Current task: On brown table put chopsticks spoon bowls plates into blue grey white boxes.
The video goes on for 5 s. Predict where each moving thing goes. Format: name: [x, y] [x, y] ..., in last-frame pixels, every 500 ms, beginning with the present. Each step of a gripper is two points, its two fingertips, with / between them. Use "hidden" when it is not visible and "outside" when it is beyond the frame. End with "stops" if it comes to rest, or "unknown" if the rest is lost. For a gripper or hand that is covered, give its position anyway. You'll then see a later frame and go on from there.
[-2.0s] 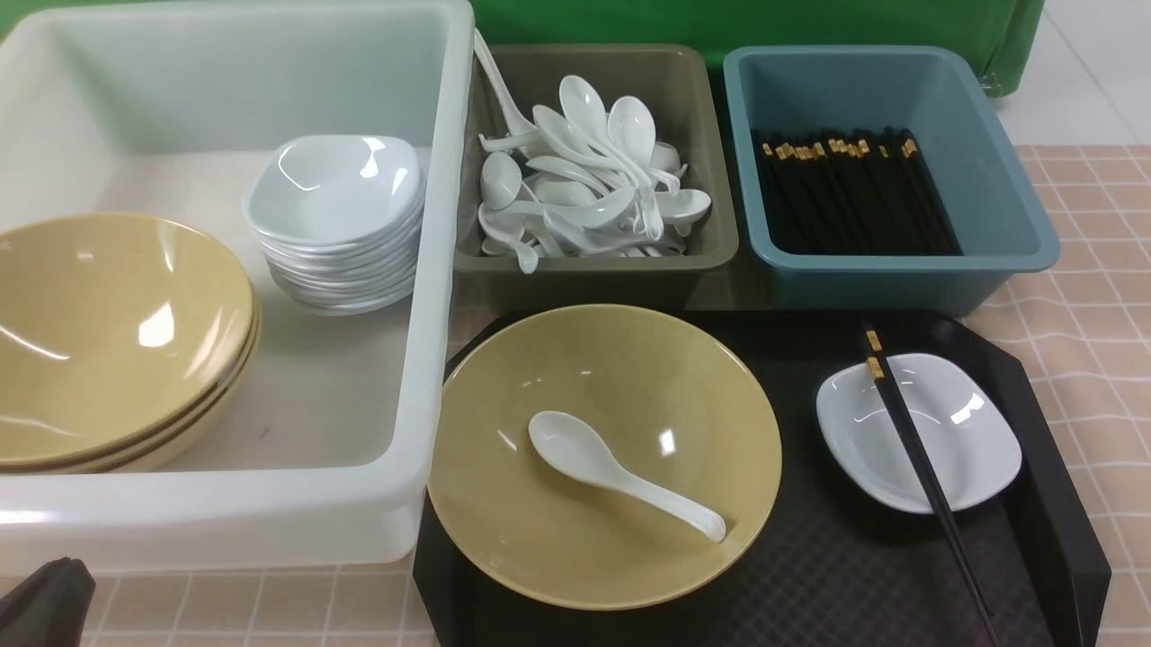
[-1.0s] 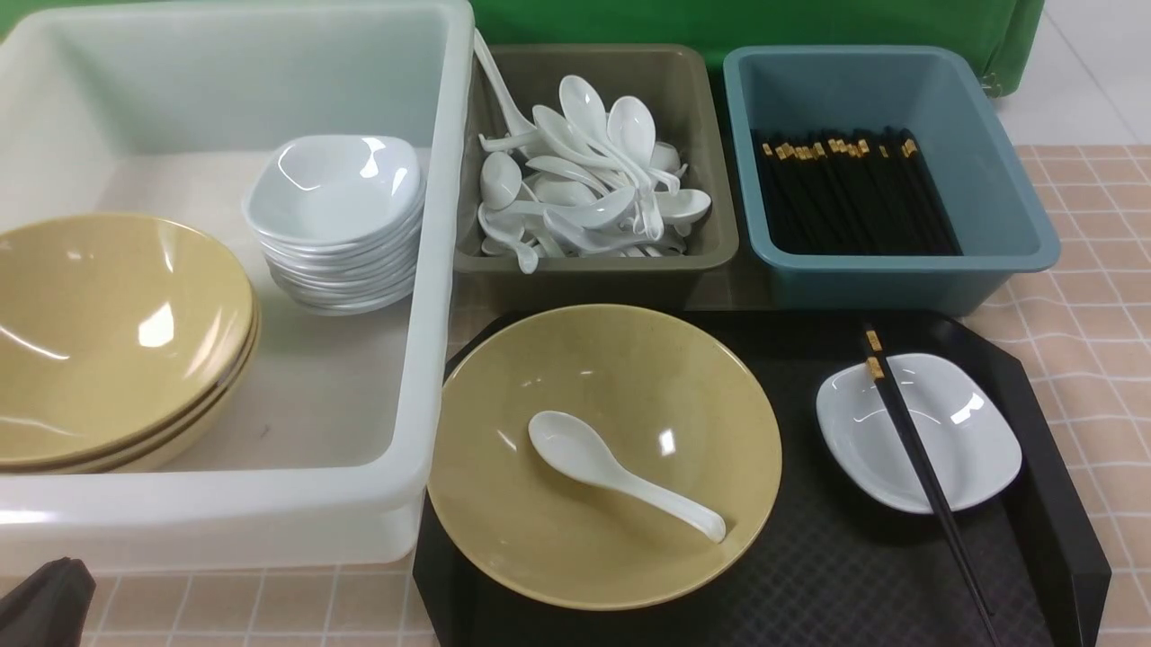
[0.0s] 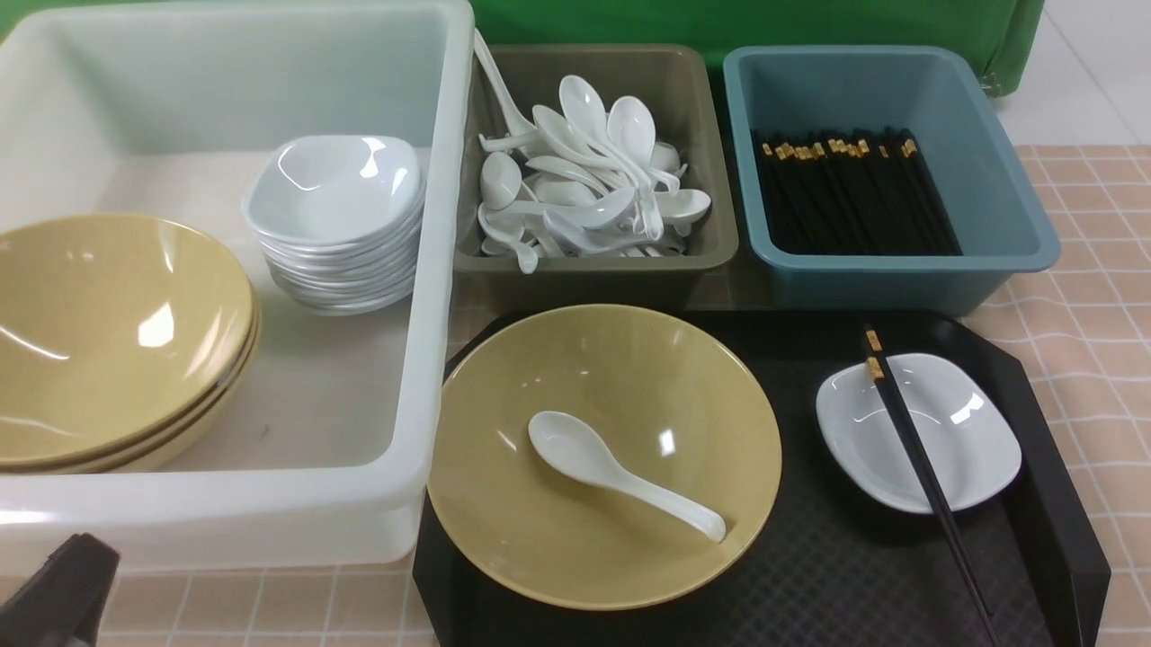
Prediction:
black chopsticks with gold bands: [928, 474] [928, 474] [928, 474] [928, 474] [931, 467] [948, 427] [964, 388] [920, 208] [881, 161] [845, 201] hidden
robot's left gripper: [97, 557]/[98, 557] [127, 530]/[127, 529] [130, 442]/[130, 442] [328, 404]/[328, 404] [521, 389]/[521, 390] [547, 356]/[548, 356] [578, 321]/[579, 322] [650, 83]/[650, 83] [556, 143]/[556, 143] [267, 306]/[267, 306] [294, 309]/[294, 309]
robot's right gripper: outside outside outside [981, 438]/[987, 434] [886, 441]/[943, 412] [878, 454]/[911, 439] [907, 347]/[927, 338] [877, 32]/[897, 27] [865, 153]/[900, 146] [810, 229]/[857, 197] [626, 509]/[643, 446]

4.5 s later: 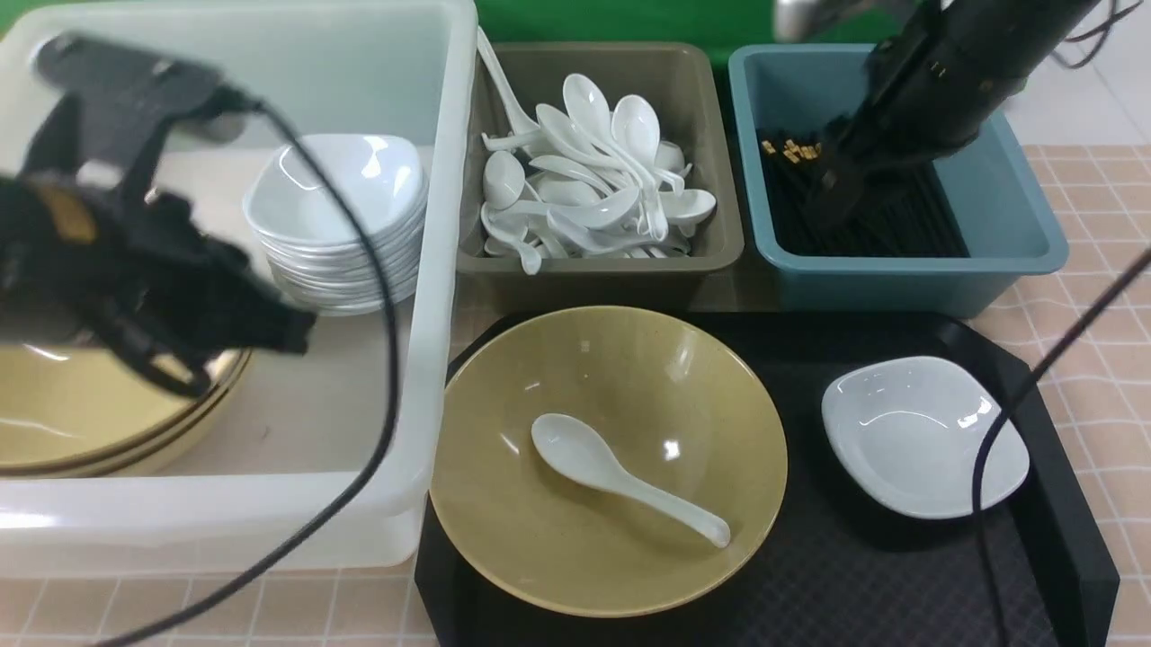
white soup spoon: [615, 473] [615, 473] [626, 473] [601, 366] [576, 258] [563, 216] stops
large yellow bowl: [604, 457] [604, 457] [608, 462] [608, 462] [608, 462] [608, 462] [608, 462] [639, 475] [655, 384] [269, 256] [73, 277]
robot's left gripper: [267, 306]/[267, 306] [294, 309]/[294, 309] [331, 304]/[332, 304] [375, 219]/[376, 220] [458, 156]/[469, 160] [551, 265]/[598, 317] [565, 298]/[611, 347] [577, 347]/[599, 368] [595, 300]/[595, 300] [8, 106]/[9, 105] outside
robot's right gripper: [810, 229]/[857, 197] [626, 509]/[643, 446] [641, 526]/[657, 489] [598, 153]/[614, 135] [591, 114]/[660, 64] [745, 198]/[799, 143] [832, 263]/[883, 202] [833, 264]/[882, 202] [855, 223]/[859, 216] [801, 159]/[804, 154] [776, 154]/[779, 148]

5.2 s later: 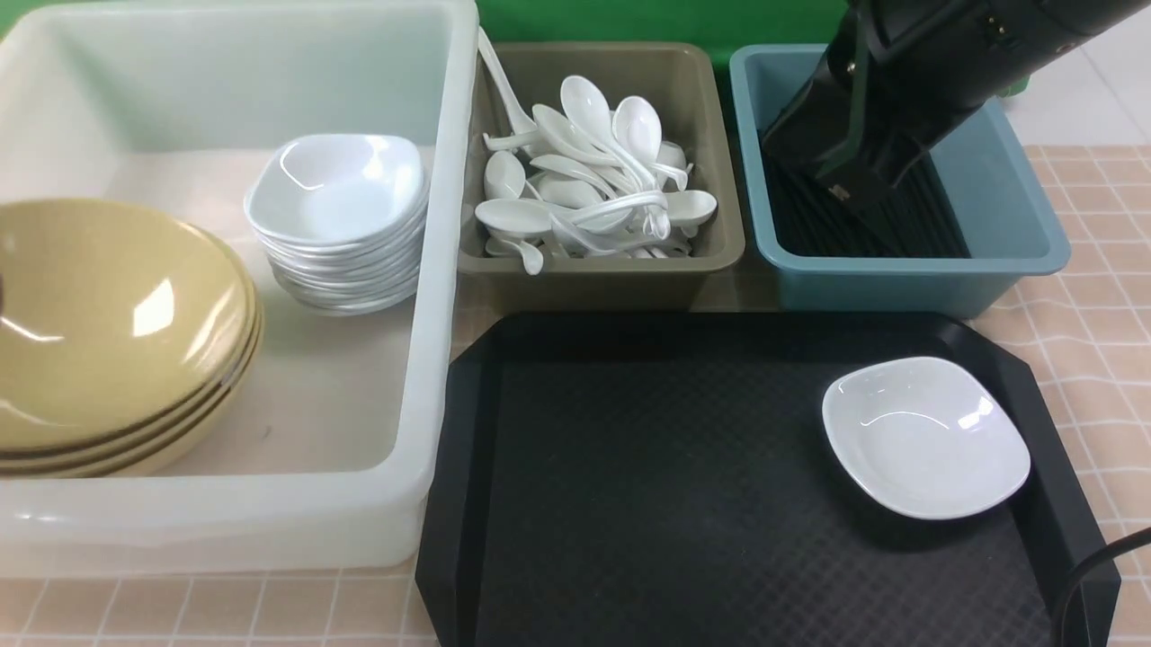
small white dish: [921, 435] [921, 435] [921, 435] [920, 441] [777, 343] [421, 74] [322, 137] [323, 179] [333, 182] stops
robot's left gripper: outside [49, 130]/[145, 112] [724, 332]/[795, 363] [804, 387]/[869, 410] [811, 339]/[812, 339] [331, 22]/[332, 22] [271, 127]/[275, 127] [221, 129]/[281, 132] outside outside outside
robot's right gripper: [776, 154]/[779, 148] [812, 161]/[815, 156] [1106, 261]/[1112, 256] outside outside [713, 174]/[717, 166] [632, 192]/[636, 184] [656, 216]/[659, 208] [763, 232]/[767, 224] [975, 171]/[983, 161] [1128, 198]/[1138, 187]

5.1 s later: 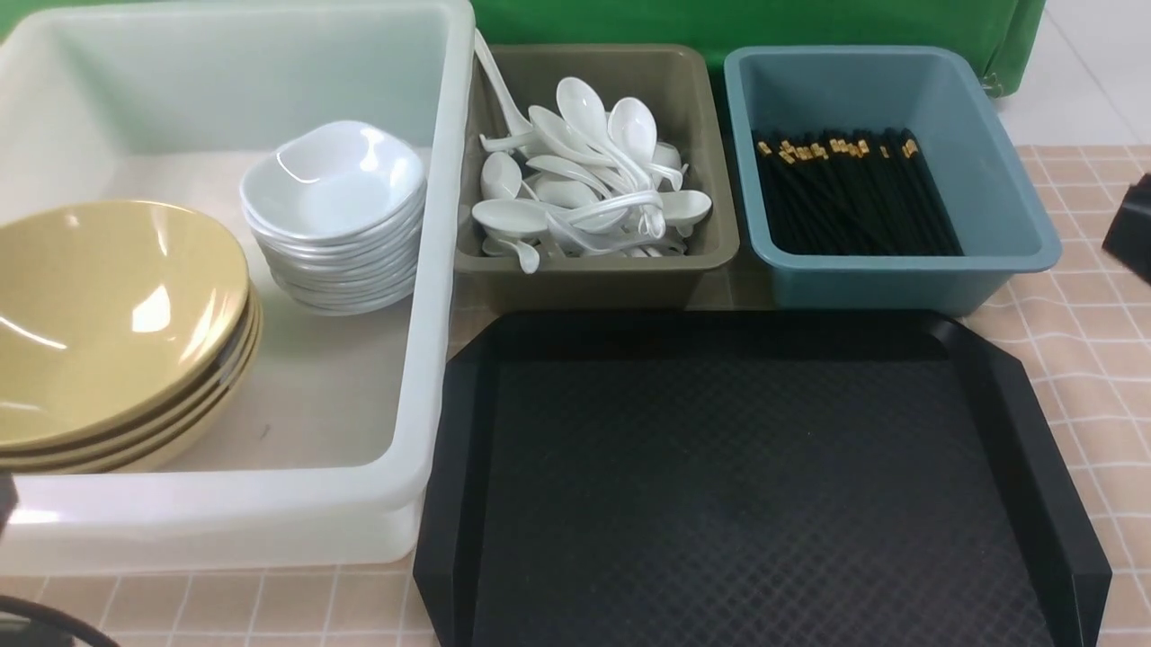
robot's left gripper: outside [64, 576]/[64, 576] [67, 581]/[67, 581] [67, 580]/[67, 580] [67, 580]/[67, 580] [67, 580]/[67, 580] [51, 537]/[52, 538] [50, 565]/[50, 565] [58, 581]/[58, 581] stops
robot's right gripper: [1119, 215]/[1129, 204] [1096, 256]/[1109, 241] outside outside outside stops

